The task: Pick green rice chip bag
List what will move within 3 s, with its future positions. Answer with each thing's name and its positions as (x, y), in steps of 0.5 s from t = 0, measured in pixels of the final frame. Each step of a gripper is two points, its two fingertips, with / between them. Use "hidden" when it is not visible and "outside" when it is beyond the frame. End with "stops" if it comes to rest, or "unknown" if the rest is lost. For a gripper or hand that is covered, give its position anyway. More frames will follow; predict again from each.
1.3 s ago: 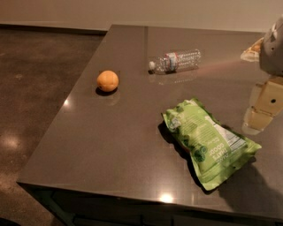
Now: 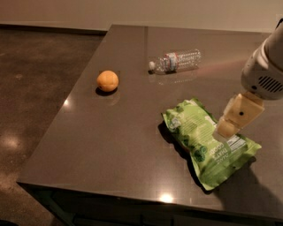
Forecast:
green rice chip bag: (207, 141) (207, 141) (207, 141) (206, 140) (203, 138) (203, 120) (203, 102)
robot gripper: (218, 138)/(248, 85) (204, 138)/(232, 93) (189, 138)/(217, 102) (179, 136)/(203, 111) (179, 130)/(191, 119) (180, 110)/(191, 101) (182, 90)/(191, 83)

